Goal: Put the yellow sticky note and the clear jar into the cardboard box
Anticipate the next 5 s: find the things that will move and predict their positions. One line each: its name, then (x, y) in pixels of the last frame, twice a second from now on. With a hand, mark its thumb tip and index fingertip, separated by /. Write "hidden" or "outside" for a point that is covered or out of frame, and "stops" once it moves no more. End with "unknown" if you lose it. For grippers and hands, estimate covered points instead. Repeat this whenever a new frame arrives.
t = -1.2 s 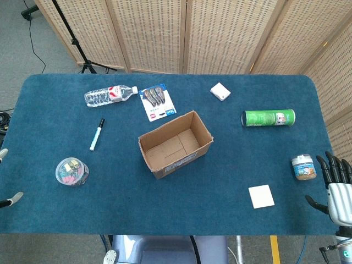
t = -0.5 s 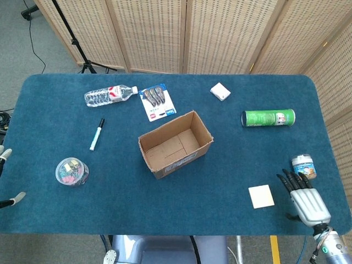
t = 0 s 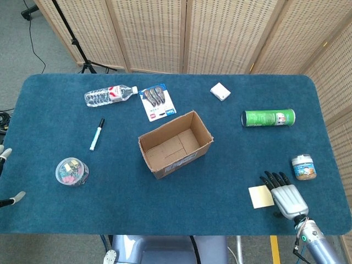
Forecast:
yellow sticky note pad: (261, 196) (261, 196) (261, 196) (259, 193) (255, 172) (222, 145) (187, 139) (185, 143) (188, 148) stops
left robot hand: (24, 193)/(10, 150) (25, 193)/(13, 149) (26, 191)/(14, 148) (27, 192)/(15, 149) (27, 192)/(14, 149) (27, 193)/(15, 149) (29, 192)/(18, 149) (28, 190)/(17, 147) (34, 190)/(26, 148) (55, 188)/(55, 147) (69, 186)/(73, 147)
right robot hand: (275, 213)/(261, 178) (272, 212)/(259, 179) (270, 210)/(260, 183) (268, 204)/(260, 179) (262, 185)/(256, 157) (231, 158)/(223, 127) (197, 150)/(187, 116) (198, 150)/(185, 107) (222, 147)/(213, 103) (283, 159)/(284, 117) (302, 187)/(312, 146)

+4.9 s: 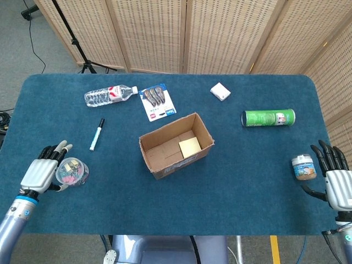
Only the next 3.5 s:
clear jar of colorful binder clips: (72, 172) (72, 172) (74, 165) (100, 146) (150, 135) (174, 140) (174, 145) (176, 150)
left robot hand: (67, 185)/(71, 146) (75, 186)/(78, 153) (81, 178)/(83, 150) (104, 163)/(109, 129) (149, 154)/(163, 120) (172, 155)/(189, 127) (168, 156)/(184, 123) (163, 156)/(181, 115)

